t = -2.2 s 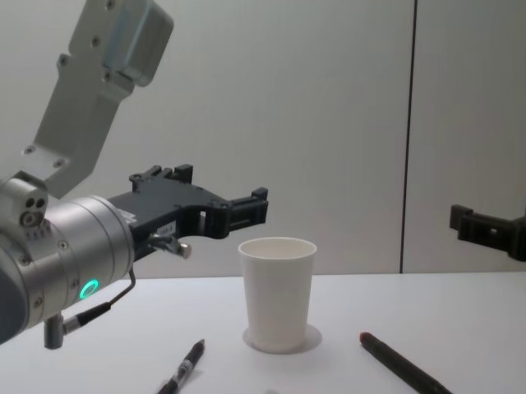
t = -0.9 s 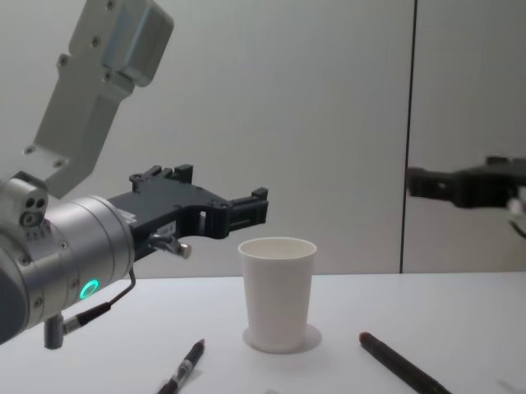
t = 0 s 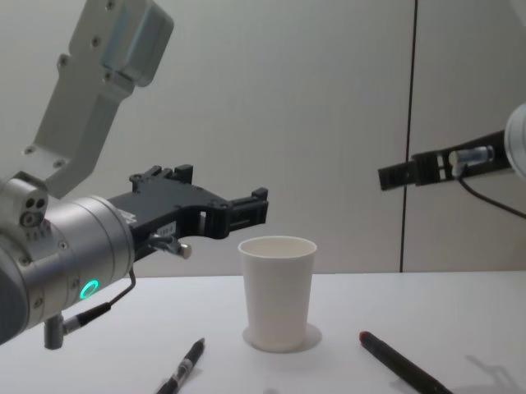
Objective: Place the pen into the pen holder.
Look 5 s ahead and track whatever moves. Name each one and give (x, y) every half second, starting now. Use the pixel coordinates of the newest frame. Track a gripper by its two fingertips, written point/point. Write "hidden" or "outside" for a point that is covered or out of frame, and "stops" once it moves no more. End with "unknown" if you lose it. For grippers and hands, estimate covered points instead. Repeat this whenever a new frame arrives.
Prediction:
black marker with red ends: (408, 370) (408, 370) (408, 370) (408, 370) (408, 370) (408, 370) (408, 370) (407, 370) (405, 371) (403, 372) (405, 354)
right gripper: (384, 180)/(452, 171) (369, 212)/(434, 205) (377, 246)/(443, 238) (385, 280)/(452, 271) (378, 290)/(445, 283) (368, 302)/(436, 297) (354, 320)/(421, 316) (346, 334)/(409, 329) (352, 339)/(394, 333) (358, 343)/(378, 337) (363, 324)/(375, 318)

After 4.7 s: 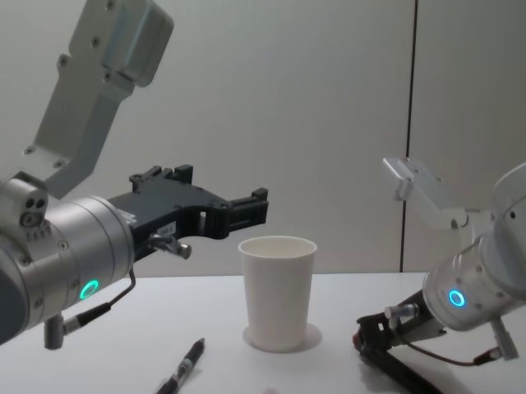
black marker with red ends: (402, 373) (408, 341) (413, 309) (407, 254) (385, 198) (336, 145) (279, 121) (267, 140) (265, 161) (267, 168) (272, 234)
right gripper: (360, 345)/(372, 339) (365, 310)/(377, 304) (370, 275)/(382, 269) (367, 221)/(379, 215) (348, 166)/(362, 158) (298, 111)/(314, 103) (241, 89)/(256, 80) (228, 110)/(244, 101) (228, 131)/(243, 122) (231, 138)/(246, 129) (225, 147)/(256, 129)

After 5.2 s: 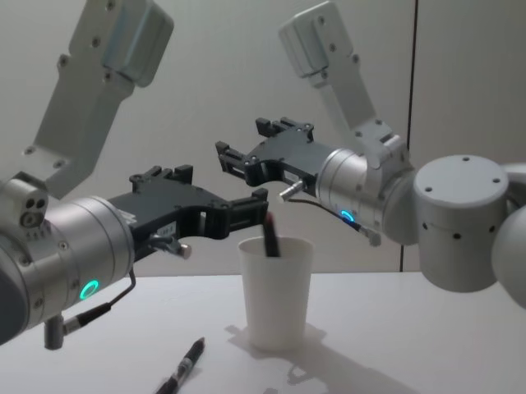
black marker with red ends: (275, 277) (277, 278) (267, 280) stops
left gripper: (261, 201)/(186, 175) (261, 201)/(186, 175) (261, 201)/(186, 175) (261, 201)/(186, 175) (261, 201)/(186, 175) (261, 201)/(186, 175) (261, 201)/(186, 175) (261, 201)/(186, 175) (254, 208)/(179, 182) (227, 233)/(155, 209) (200, 258)/(130, 237)
right gripper: (221, 152)/(262, 127) (222, 150)/(277, 118) (232, 139)/(291, 106) (271, 139)/(338, 107) (314, 141)/(388, 110) (357, 143)/(439, 114) (390, 168)/(477, 142) (405, 183)/(495, 158) (409, 187)/(500, 163) stops

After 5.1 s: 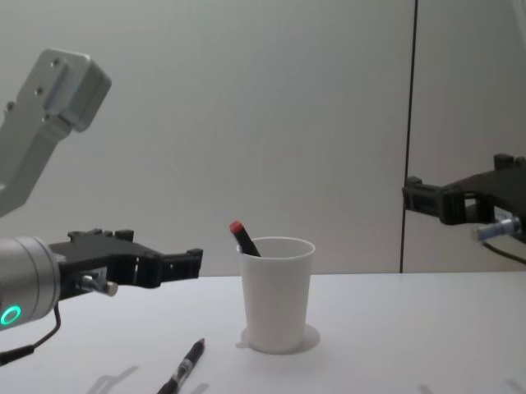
left gripper: (196, 261)/(127, 240) (189, 284)/(118, 265) (182, 292)/(109, 275) (178, 296)/(103, 281) (179, 314)/(104, 298) (183, 335)/(109, 320) (193, 360)/(120, 344) (203, 382)/(133, 365) (204, 389)/(141, 374) (201, 391)/(148, 376) (193, 389)/(167, 381)

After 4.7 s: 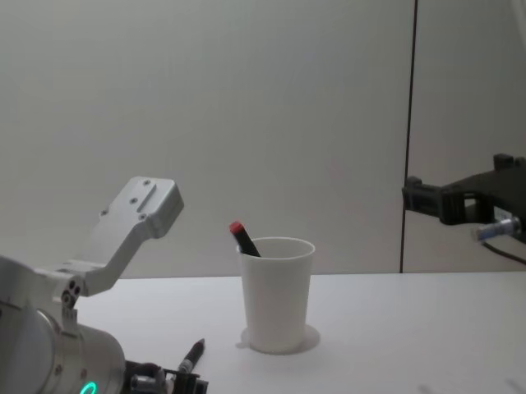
black and clear ballpoint pen: (178, 377) (193, 379) (187, 358) (156, 291) (123, 223) (88, 154) (111, 125) (150, 104) (191, 92) (232, 90) (261, 95)
left gripper: (200, 392)/(151, 378) (188, 387)/(178, 382) (186, 370)/(174, 366) (155, 305)/(143, 301) (124, 240)/(111, 237) (90, 176)/(76, 174) (110, 151)/(95, 149) (144, 136)/(127, 132) (181, 128)/(162, 123) (217, 130)/(199, 123) (240, 140)/(223, 131)

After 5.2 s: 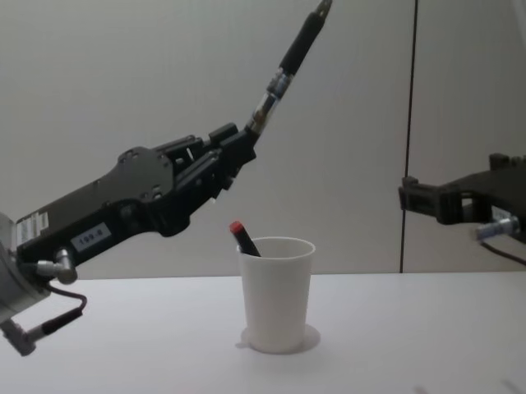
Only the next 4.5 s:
right gripper: (408, 188)/(497, 164) (384, 176)/(471, 153) (364, 164)/(448, 140) (347, 151)/(425, 128) (339, 116)/(413, 102) (337, 65)/(408, 67) (313, 35)/(381, 54) (286, 36)/(336, 56) (273, 54)/(307, 68) (259, 72)/(278, 79)

